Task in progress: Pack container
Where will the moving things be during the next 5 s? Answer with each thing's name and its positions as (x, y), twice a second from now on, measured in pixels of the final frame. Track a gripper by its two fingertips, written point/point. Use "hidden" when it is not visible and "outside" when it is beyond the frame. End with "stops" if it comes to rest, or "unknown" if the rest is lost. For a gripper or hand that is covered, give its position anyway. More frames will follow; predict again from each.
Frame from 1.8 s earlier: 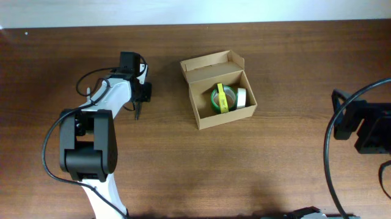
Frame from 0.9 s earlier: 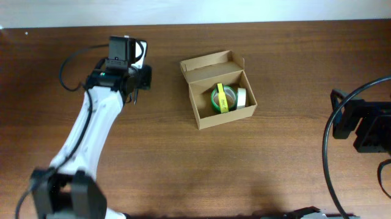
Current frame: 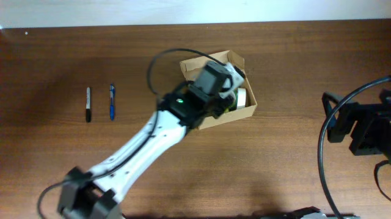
robot's left gripper: (221, 90)/(221, 90) (228, 96)/(228, 96) (232, 100)/(232, 100) (228, 93)/(234, 110) (220, 55)/(233, 76) (139, 68)/(160, 70) (113, 99)/(130, 95) (112, 104)/(129, 100) (104, 101)/(120, 98) (107, 101)/(121, 98) (111, 97)/(119, 96)
robot's right gripper: (325, 96)/(377, 92) (315, 100)/(365, 93) (313, 107)/(360, 98) (318, 117)/(366, 107) (306, 114)/(352, 105) (307, 113)/(354, 106) stops

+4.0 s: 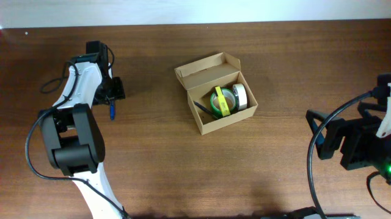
blue pen: (112, 102) (112, 102) (112, 102) (112, 102) (113, 101) (113, 102) (112, 103) (116, 91) (156, 75) hidden hidden
robot's left gripper: (104, 101)/(120, 98) (107, 101)/(121, 98) (111, 97)/(119, 96) (110, 95)/(117, 93) (112, 95)/(113, 95) (113, 95)/(114, 95) (113, 99)/(114, 99) (107, 75)/(108, 75) (175, 57)/(175, 57) (218, 60)/(218, 60) (233, 86)/(233, 86)

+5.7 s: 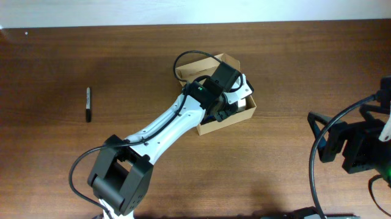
gray marker with black cap: (88, 105) (88, 105) (88, 105) (88, 105) (88, 105) (88, 105) (88, 105) (88, 105) (97, 86) (150, 65) (181, 74)
robot's left gripper: (224, 98)/(230, 108) (223, 81)/(235, 96) (132, 56)/(150, 60) (86, 95)/(105, 92) (76, 109)/(93, 107) (75, 100)/(90, 99) (84, 103)/(95, 102) (90, 101)/(90, 101) (98, 96)/(98, 96) (157, 46)/(157, 46) (222, 68)/(222, 68)

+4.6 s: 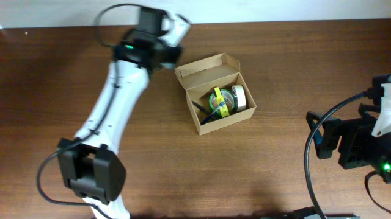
gray marker with black cap: (167, 61) (185, 77) (203, 93) (211, 103) (205, 102) stops
robot's left gripper: (177, 45)/(177, 46) (224, 74)/(225, 75) (221, 93)/(221, 94) (223, 98)/(225, 101) (221, 78)/(230, 95) (197, 32)/(219, 48) (127, 54)/(143, 54) (127, 61)/(128, 61) stops
robot's right gripper: (309, 115)/(356, 107) (309, 115)/(356, 107) (309, 115)/(356, 107) (309, 115)/(356, 107) (311, 114)/(359, 107) (314, 96)/(364, 93) (344, 75)/(344, 75) (311, 85)/(311, 85) (290, 96)/(290, 96) (260, 102)/(260, 102) (256, 105)/(257, 105)

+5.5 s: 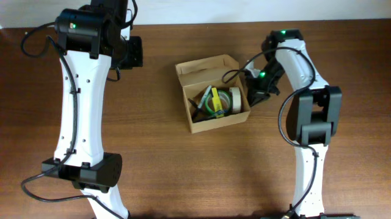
black pen: (199, 109) (187, 107) (183, 106) (180, 106) (177, 106) (175, 106) (175, 106) (175, 106) (175, 106) (175, 104) (178, 100)
blue pen: (209, 116) (195, 115) (191, 114) (188, 115) (185, 115) (182, 115) (182, 115) (182, 115) (182, 115) (181, 113) (181, 110)
gray marker with black cap: (202, 102) (189, 102) (185, 101) (182, 101) (179, 101) (176, 102) (176, 102) (176, 102) (176, 102) (177, 99) (179, 96)
cardboard box with lid: (213, 94) (202, 94) (197, 92) (194, 93) (191, 93) (188, 93) (188, 93) (188, 93) (188, 93) (189, 91) (194, 83)
green tape roll: (218, 103) (205, 103) (201, 103) (198, 103) (195, 104) (192, 104) (192, 104) (192, 104) (192, 104) (192, 103) (193, 101)
yellow highlighter: (217, 103) (204, 103) (200, 102) (197, 102) (194, 103) stops
white tape roll: (235, 100) (223, 103) (219, 102) (216, 102) (213, 103) (210, 103) stops
robot's left gripper: (129, 61)/(129, 61) (129, 61)/(129, 61) (129, 61)/(129, 61) (129, 61)/(129, 61) (120, 49)/(120, 49) (114, 68)/(114, 68) (138, 59)/(138, 59) (150, 79)/(150, 79) (157, 73)/(157, 73) (171, 72)/(171, 72) (178, 66)/(178, 63)
robot's right gripper: (248, 106)/(248, 106) (234, 109)/(234, 109) (229, 105)/(229, 105) (221, 107)/(221, 107) (238, 102)/(250, 105) (262, 89)/(279, 90) (283, 74)/(318, 71) stops

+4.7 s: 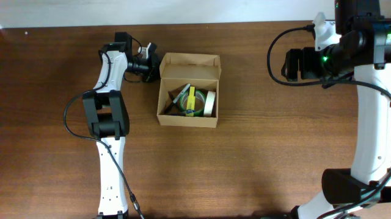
black pen: (175, 103) (180, 99) (182, 97) (183, 97) (183, 97) (184, 97) (185, 101) (185, 108) (185, 112) stops
blue pen: (180, 113) (181, 108) (183, 106) (184, 106) (184, 106) (185, 107) (187, 111) (190, 119) (191, 124) stops
gray marker with black cap: (177, 99) (181, 94) (183, 93) (185, 93) (185, 93) (186, 94) (187, 98) (188, 106) (188, 111) stops
cardboard box with lid: (189, 90) (197, 79) (199, 87) (199, 90) (199, 90) (201, 91) (202, 94) (202, 98) stops
green tape roll: (192, 102) (194, 100) (196, 100) (197, 100) (198, 100) (199, 101) (200, 105) (202, 111) (203, 114) stops
yellow highlighter: (191, 102) (193, 100) (195, 99) (195, 99) (196, 99) (197, 100) (199, 104) (201, 110) (202, 114) stops
white tape roll: (210, 104) (210, 106) (211, 107) (211, 108) (212, 108) (213, 109) (216, 111) (220, 115) (220, 118) stops
robot's left gripper: (174, 70)/(174, 70) (178, 65)/(178, 58) (179, 65)/(178, 56) (175, 74)/(176, 71) (175, 75)/(175, 75) (178, 76)/(178, 76) (189, 80)/(189, 80) (191, 87)/(191, 87) stops
robot's right gripper: (283, 73)/(319, 72) (283, 73)/(319, 72) (283, 72)/(319, 73) (271, 88)/(298, 89) (257, 106)/(261, 107) (240, 104)/(241, 104) (234, 105)/(234, 105) (232, 101)/(232, 101) (232, 99)/(232, 99) (232, 93)/(232, 93) (232, 90)/(232, 90)

